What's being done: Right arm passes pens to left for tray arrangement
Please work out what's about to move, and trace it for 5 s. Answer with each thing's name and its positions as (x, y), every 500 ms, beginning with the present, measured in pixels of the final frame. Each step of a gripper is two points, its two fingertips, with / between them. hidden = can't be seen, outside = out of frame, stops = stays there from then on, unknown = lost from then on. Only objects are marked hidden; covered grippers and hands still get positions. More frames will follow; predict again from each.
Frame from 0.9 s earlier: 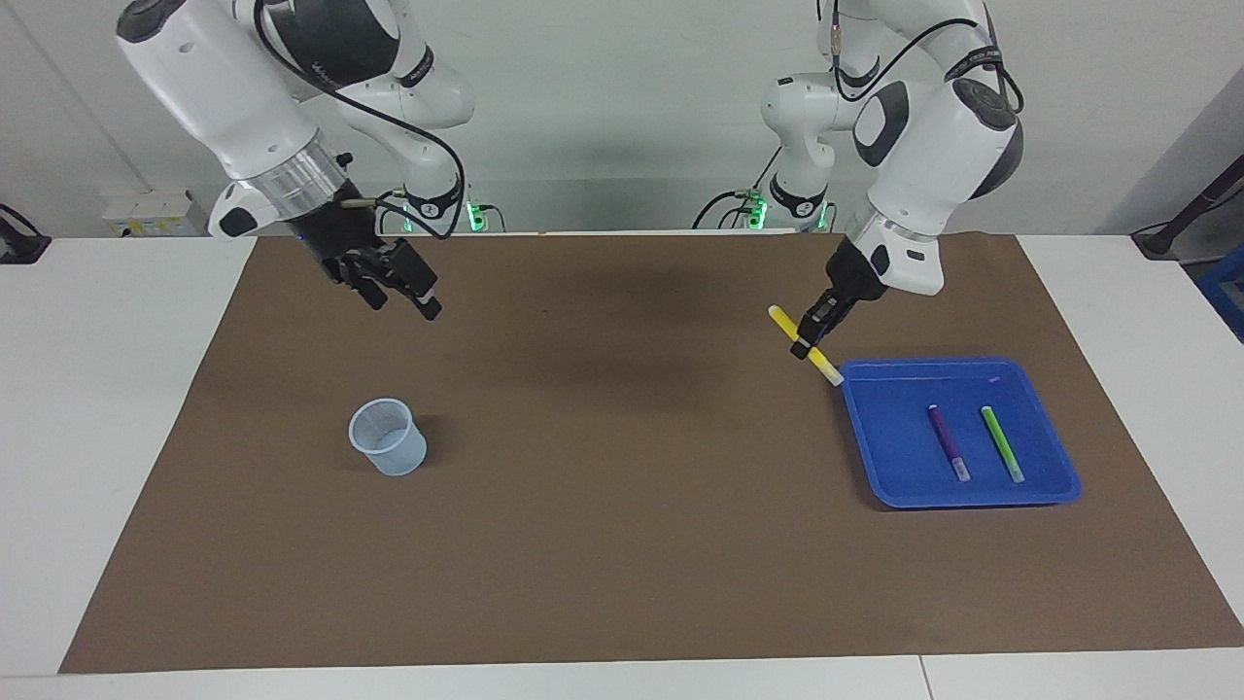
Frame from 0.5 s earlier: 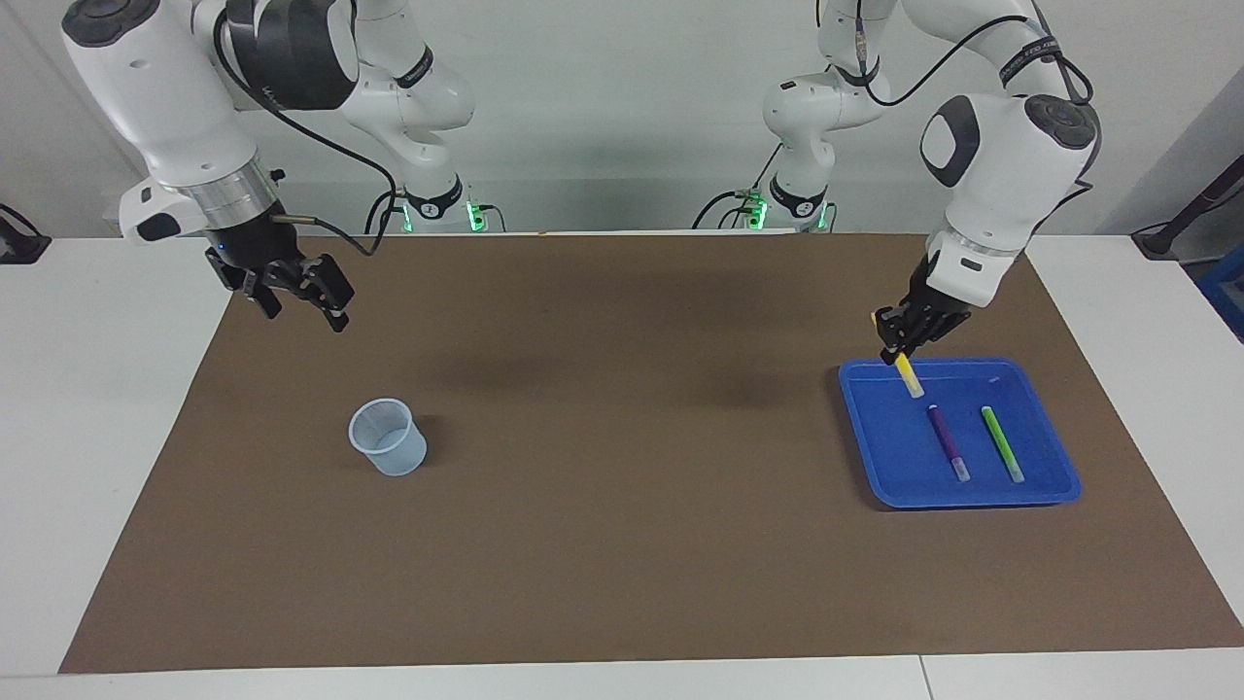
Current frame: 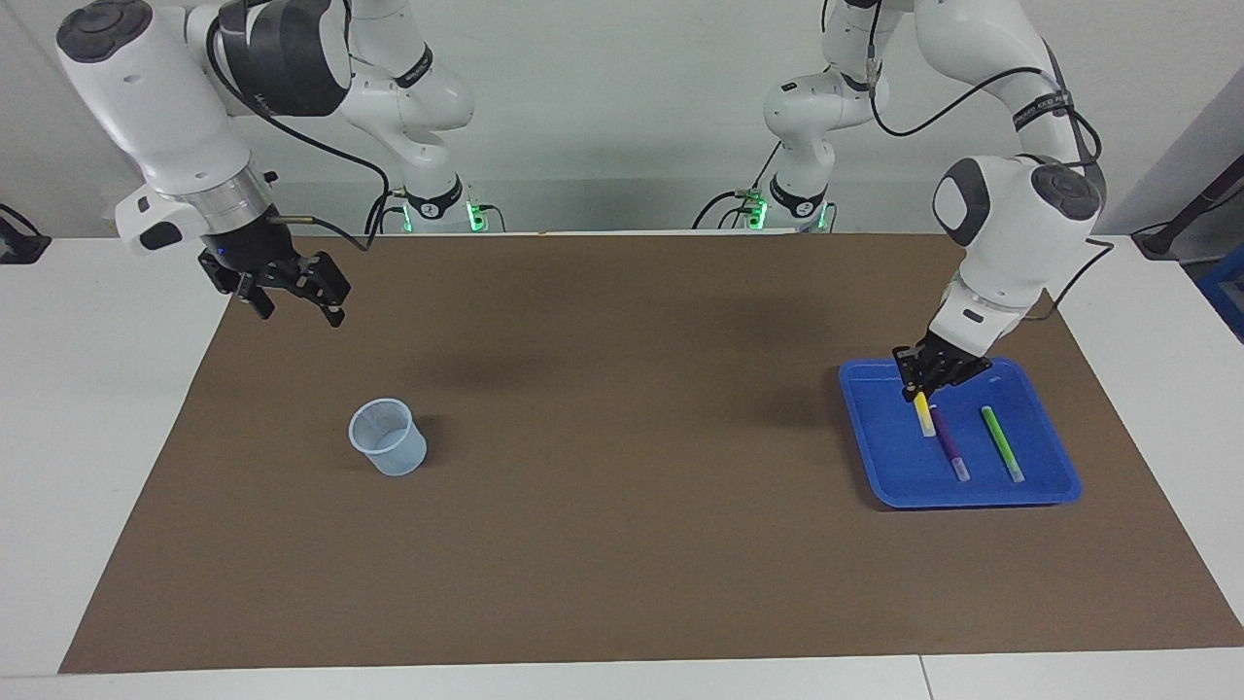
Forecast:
yellow pen: (919, 397) (909, 442) (904, 449) stops
robot's left gripper: (911, 398)/(921, 398) (903, 449)/(913, 449) (898, 455)/(907, 455) (891, 454)/(913, 454) (914, 429)/(938, 429) (929, 381)/(957, 379) (929, 321)/(973, 316) (907, 304)/(967, 297) stops
robot's right gripper: (271, 314)/(337, 321) (281, 303)/(348, 302) stops

